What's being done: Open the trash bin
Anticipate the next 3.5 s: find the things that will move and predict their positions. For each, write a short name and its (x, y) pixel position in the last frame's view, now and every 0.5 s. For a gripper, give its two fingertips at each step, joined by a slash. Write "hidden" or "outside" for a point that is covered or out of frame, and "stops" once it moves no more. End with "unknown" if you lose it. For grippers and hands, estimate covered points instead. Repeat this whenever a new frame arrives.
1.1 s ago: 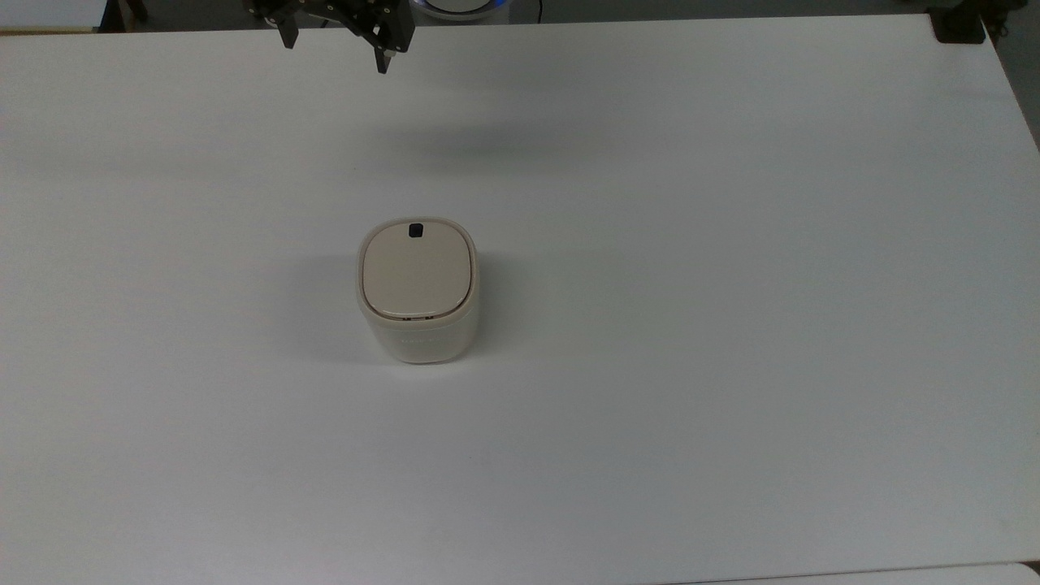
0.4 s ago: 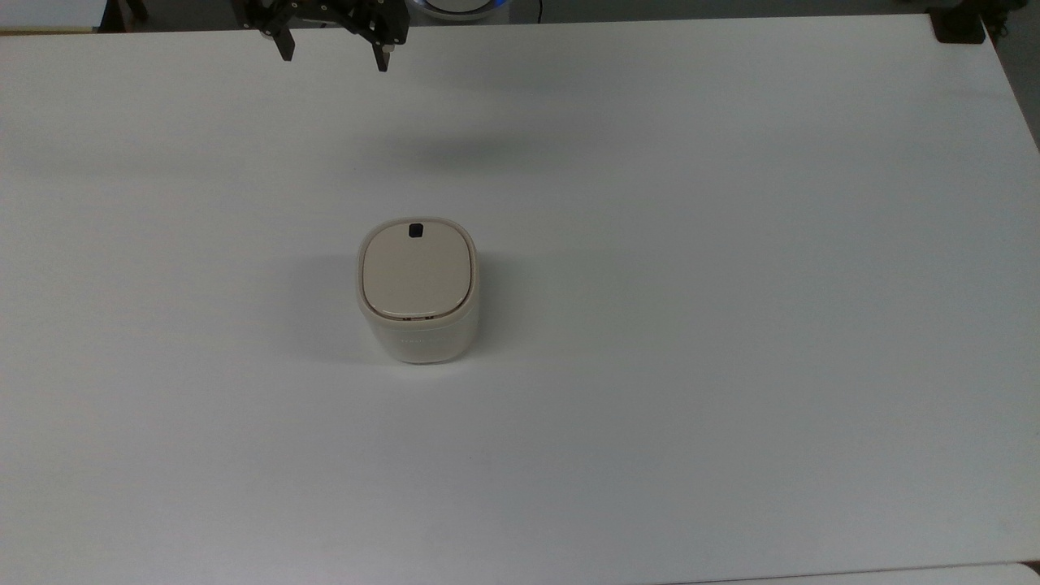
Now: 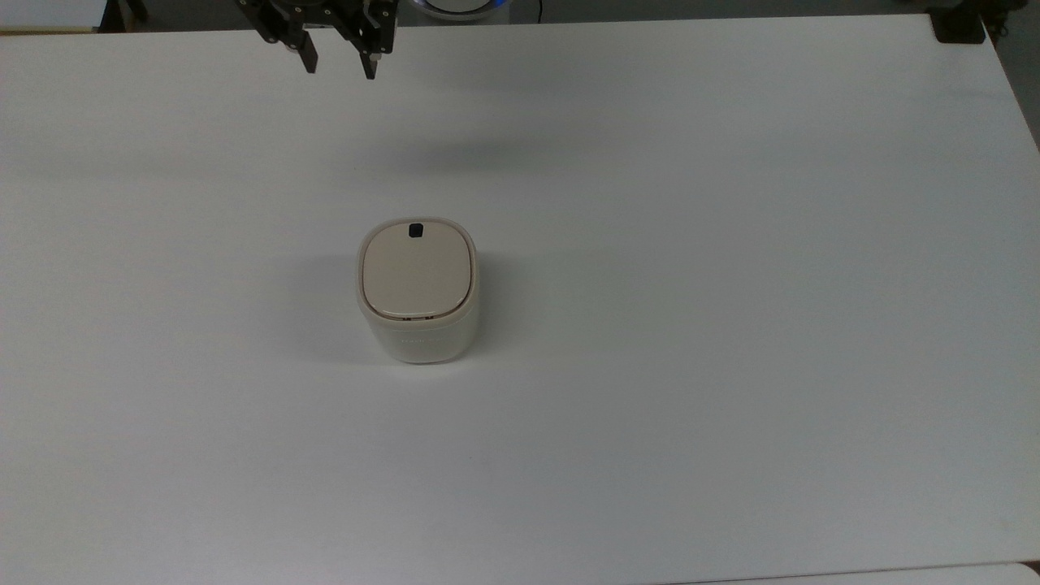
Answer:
black robot gripper: (310, 71)/(371, 76) (374, 140)/(383, 140) (413, 210)/(421, 210) (416, 231)/(424, 231) (418, 236)/(426, 236) (419, 237)/(427, 237) (376, 164)/(412, 163) (331, 104)/(396, 102)

